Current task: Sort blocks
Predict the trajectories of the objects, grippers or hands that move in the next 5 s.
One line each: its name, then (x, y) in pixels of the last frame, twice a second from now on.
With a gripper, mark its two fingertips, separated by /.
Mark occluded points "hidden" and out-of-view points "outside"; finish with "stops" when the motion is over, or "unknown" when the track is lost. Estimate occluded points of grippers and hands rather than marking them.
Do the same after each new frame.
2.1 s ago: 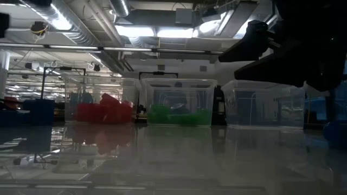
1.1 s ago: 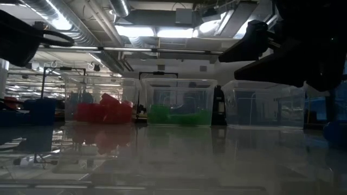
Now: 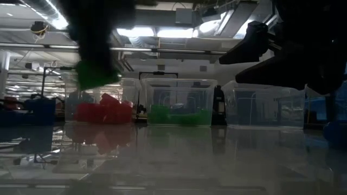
small green block: (97, 74) (164, 53) (162, 72) (163, 113) stops
robot's left gripper: (111, 81)/(112, 76) (170, 50)/(174, 49) (164, 69)/(169, 69) (164, 62)/(171, 60) (159, 27)/(164, 21) (146, 28)/(146, 17) (145, 31)/(145, 20) stops
robot's right gripper: (235, 70)/(219, 55) (235, 70)/(219, 55) (236, 73)/(220, 57) (237, 73)/(220, 57) (237, 63)/(217, 49) (296, 55)/(258, 53) outside outside outside outside outside

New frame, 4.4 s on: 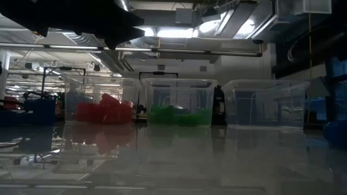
long green block: hidden hidden hidden hidden (326, 85) (281, 63) (242, 55) (209, 67) (192, 97) (189, 111) (189, 111)
robot's right gripper: outside outside outside outside (345, 76)/(338, 76) (263, 54)/(264, 52) (244, 60)/(246, 57) (197, 55)/(201, 52) (194, 58)/(197, 54) (259, 25)/(246, 31) outside

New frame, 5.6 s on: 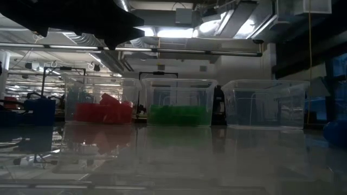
green block: hidden hidden hidden hidden hidden (244, 51) (207, 54) (192, 78) (191, 113) stops
robot's right gripper: outside outside outside outside outside (266, 43)/(251, 47) (197, 53)/(196, 49) (185, 58)/(187, 54) (187, 55)/(188, 48) (258, 12)/(237, 20) (332, 25)/(291, 44)

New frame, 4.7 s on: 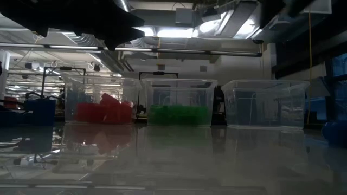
robot's right gripper: (289, 9)/(260, 22) outside/(318, 60) outside/(344, 83) outside outside outside outside outside outside outside outside/(329, 88)

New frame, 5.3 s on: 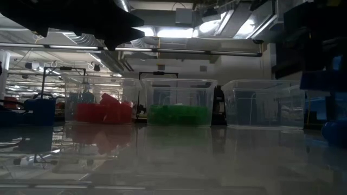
long blue block: (329, 81) (295, 73) (273, 68) (261, 66) (269, 119) (267, 122) stops
robot's right gripper: (342, 84)/(310, 83) (301, 78)/(282, 76) (259, 64)/(257, 58) (256, 68)/(258, 61) (257, 70)/(259, 62) (254, 54)/(247, 58) (288, 30)/(263, 42) (304, 54)/(263, 59) outside/(309, 75) outside/(313, 78) outside/(326, 103)

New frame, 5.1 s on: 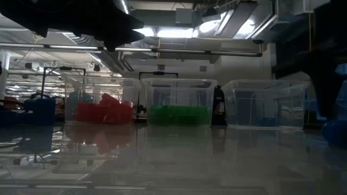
long blue block: (267, 122) (267, 122) (267, 122) (267, 122) (267, 122) (270, 122) (274, 122) stops
rounded blue block: (336, 133) (333, 126) (328, 116) (297, 93) (267, 70) (253, 85) (251, 117) stops
robot's left gripper: (145, 36)/(144, 26) (145, 36)/(144, 26) (145, 35)/(144, 25) (145, 35)/(144, 25) (145, 36)/(144, 26) (145, 36)/(144, 26) (145, 36)/(144, 26) (138, 55)/(138, 49) (81, 83)/(88, 83) (51, 95)/(57, 100) (42, 114)/(46, 117)
robot's right gripper: outside/(327, 109) outside/(340, 130) outside/(330, 117) (283, 67)/(266, 63) (261, 60)/(259, 52) (259, 69)/(259, 59) (255, 70)/(253, 63) (224, 54)/(217, 47) (229, 72)/(222, 62) (229, 73)/(222, 63) (226, 94)/(218, 79)

